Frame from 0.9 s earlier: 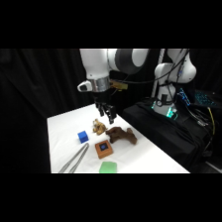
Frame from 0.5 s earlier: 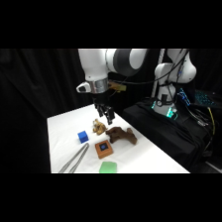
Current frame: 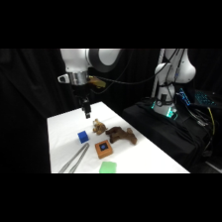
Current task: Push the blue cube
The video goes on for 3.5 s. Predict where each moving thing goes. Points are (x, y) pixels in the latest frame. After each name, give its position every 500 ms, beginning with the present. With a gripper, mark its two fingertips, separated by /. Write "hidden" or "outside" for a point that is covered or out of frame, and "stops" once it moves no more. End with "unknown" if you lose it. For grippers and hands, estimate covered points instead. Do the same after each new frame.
gripper: (83, 109)/(87, 117) (70, 110)/(71, 114) (73, 120)/(73, 120) (78, 126)/(78, 126) (83, 131)/(83, 132) (83, 132)/(83, 132) (78, 122)/(78, 123) (77, 105)/(78, 110)

